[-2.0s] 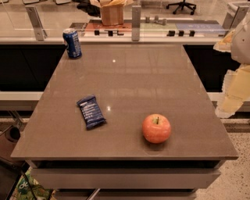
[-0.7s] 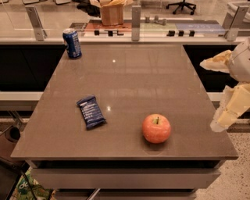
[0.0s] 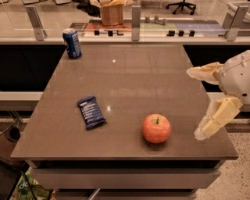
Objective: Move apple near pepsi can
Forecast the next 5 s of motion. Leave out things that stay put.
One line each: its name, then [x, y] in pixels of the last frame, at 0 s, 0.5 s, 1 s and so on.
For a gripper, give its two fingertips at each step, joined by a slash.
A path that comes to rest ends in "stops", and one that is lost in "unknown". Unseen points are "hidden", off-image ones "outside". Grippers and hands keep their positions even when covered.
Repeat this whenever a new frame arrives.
red apple: [156, 129] [156, 129] [156, 129] [153, 126] [151, 123] [149, 119] [148, 114] [147, 113] [147, 112] [145, 106] [140, 88]
robot gripper: [187, 72]/[197, 136] [174, 75]/[179, 137] [159, 79]/[161, 138] [155, 86]/[156, 142] [152, 92]/[152, 141] [150, 97]/[150, 136] [146, 102]/[146, 130] [146, 101]/[146, 129] [145, 100]/[146, 127] [144, 94]/[143, 121] [140, 77]/[138, 103]

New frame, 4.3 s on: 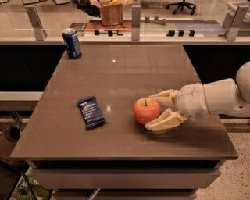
red apple: [147, 111] [142, 94] [137, 76] [131, 60] [120, 47] [111, 38] [104, 37] [98, 42] [96, 48] [95, 54] [92, 55]
robot gripper: [145, 99]/[145, 127] [141, 83]/[140, 109] [137, 66]/[134, 91] [132, 51]/[127, 75] [123, 38]/[117, 60] [114, 29]/[107, 50] [107, 29]/[100, 48] [102, 35]/[95, 53] [100, 41]/[93, 58] [98, 47]/[91, 63] [95, 48]/[88, 64]

